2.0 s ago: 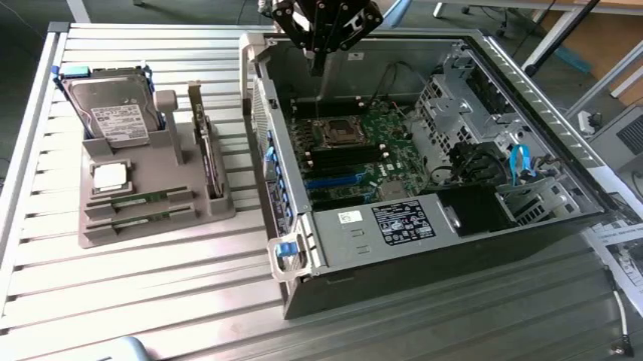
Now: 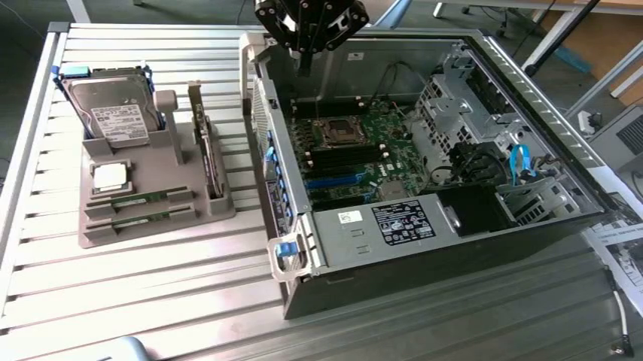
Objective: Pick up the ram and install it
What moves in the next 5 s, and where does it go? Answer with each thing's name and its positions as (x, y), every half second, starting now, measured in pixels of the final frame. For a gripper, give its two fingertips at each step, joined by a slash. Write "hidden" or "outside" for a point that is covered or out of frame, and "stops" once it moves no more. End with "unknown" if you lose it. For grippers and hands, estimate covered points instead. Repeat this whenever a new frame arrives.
gripper: (279, 109)/(279, 109) (275, 109)/(275, 109) (271, 109)/(271, 109) (267, 108)/(267, 108) (263, 108)/(263, 108) (259, 108)/(259, 108) (256, 108)/(255, 108) (252, 108)/(251, 108) (249, 108)/(248, 108) (245, 107)/(245, 107) (238, 107)/(237, 107)

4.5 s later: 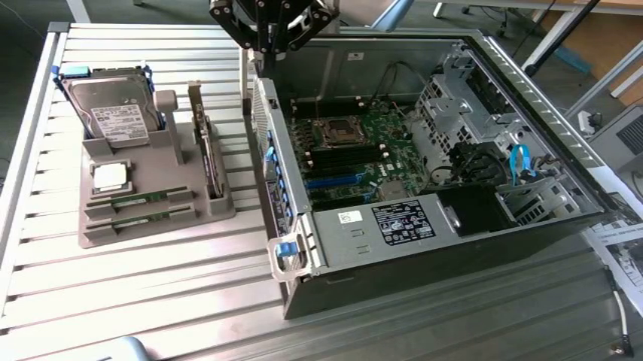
gripper: (245, 107)/(245, 107) (238, 107)/(237, 107) (231, 107)/(231, 107) (224, 107)/(223, 106) (219, 106)/(218, 106) (214, 106)/(214, 106) (210, 106)/(209, 106) (205, 106)/(205, 106) (200, 106)/(199, 106) (194, 105)/(194, 105) (190, 105)/(190, 105)

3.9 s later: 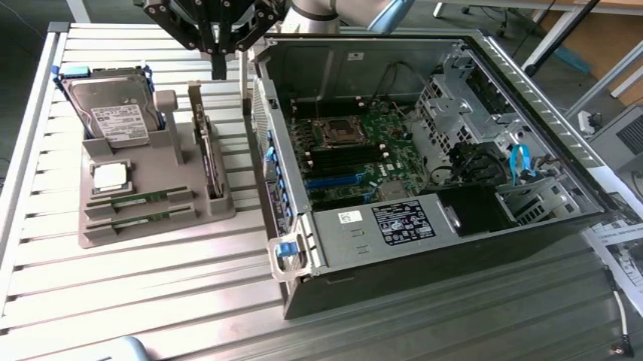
gripper: (201, 106)/(201, 106) (195, 105)/(195, 105) (191, 105)/(190, 105) (186, 105)/(186, 105) (180, 105)/(180, 105) (175, 105)/(174, 105) (170, 104)/(170, 104) (166, 104)/(166, 104) (162, 104)/(162, 104) (159, 104)/(158, 104) (155, 104)/(155, 104)

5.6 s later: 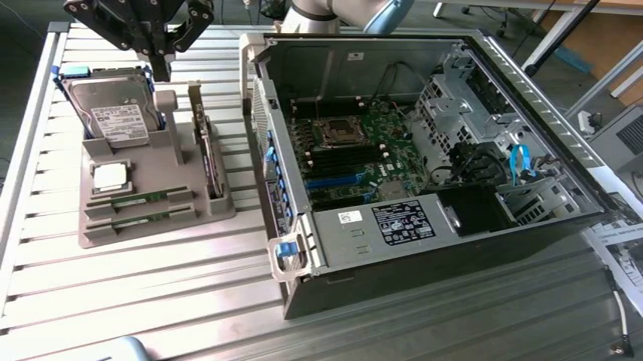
gripper: (151, 104)/(150, 104) (147, 103)/(146, 103) (144, 103)/(143, 103) (141, 103)/(140, 103) (138, 103)/(137, 103) (135, 103)/(135, 103) (133, 103)/(132, 103) (130, 103)/(129, 103) (127, 103)/(126, 103) (124, 102)/(124, 102) (122, 102)/(121, 102)

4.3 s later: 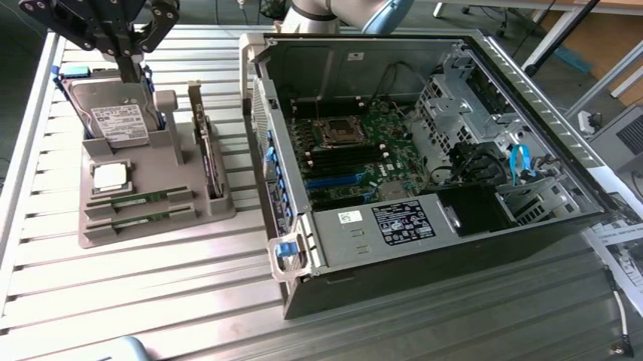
gripper: (125, 102)/(125, 102) (123, 102)/(122, 102) (120, 102)/(119, 102) (116, 102)/(116, 102) (113, 102)/(113, 102) (110, 102)/(110, 102) (107, 102)/(107, 102) (104, 102)/(103, 102) (101, 101)/(100, 101) (97, 101)/(97, 101) (94, 101)/(94, 101)

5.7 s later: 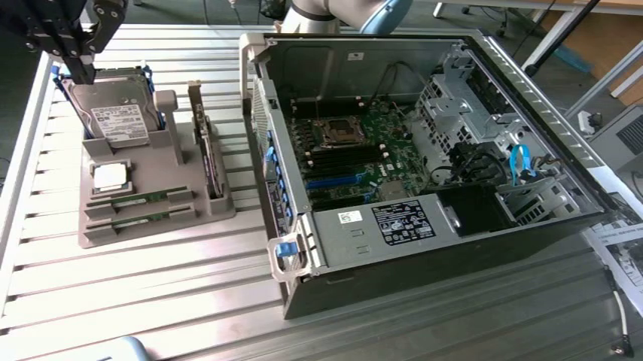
gripper: (89, 101)/(89, 101) (85, 101)/(85, 101) (85, 101)/(85, 101) (85, 101)/(84, 101) (83, 103)/(83, 103) (81, 106)/(81, 106) (80, 108)/(79, 108) stops

